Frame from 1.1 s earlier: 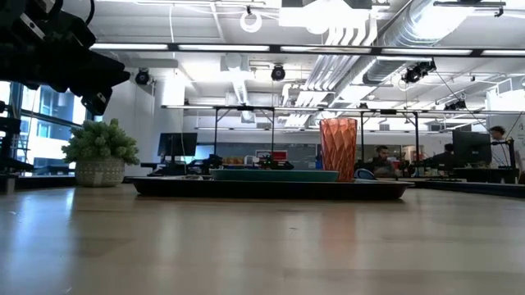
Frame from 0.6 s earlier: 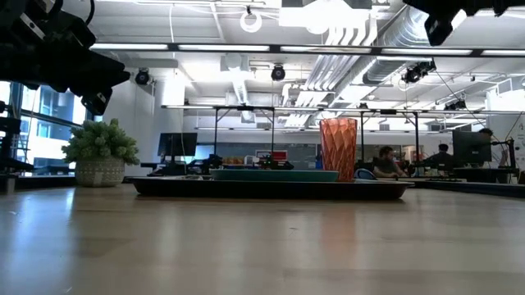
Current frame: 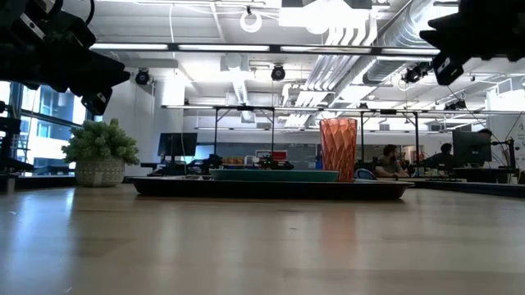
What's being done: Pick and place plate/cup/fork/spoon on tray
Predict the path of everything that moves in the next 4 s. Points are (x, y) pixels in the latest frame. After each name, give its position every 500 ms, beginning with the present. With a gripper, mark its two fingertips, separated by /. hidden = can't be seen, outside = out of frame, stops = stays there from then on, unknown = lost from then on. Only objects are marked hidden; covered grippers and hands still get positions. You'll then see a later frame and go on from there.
robot's right gripper: (430, 22)/(423, 30) (436, 44)/(427, 52) (426, 65)/(419, 72) stops

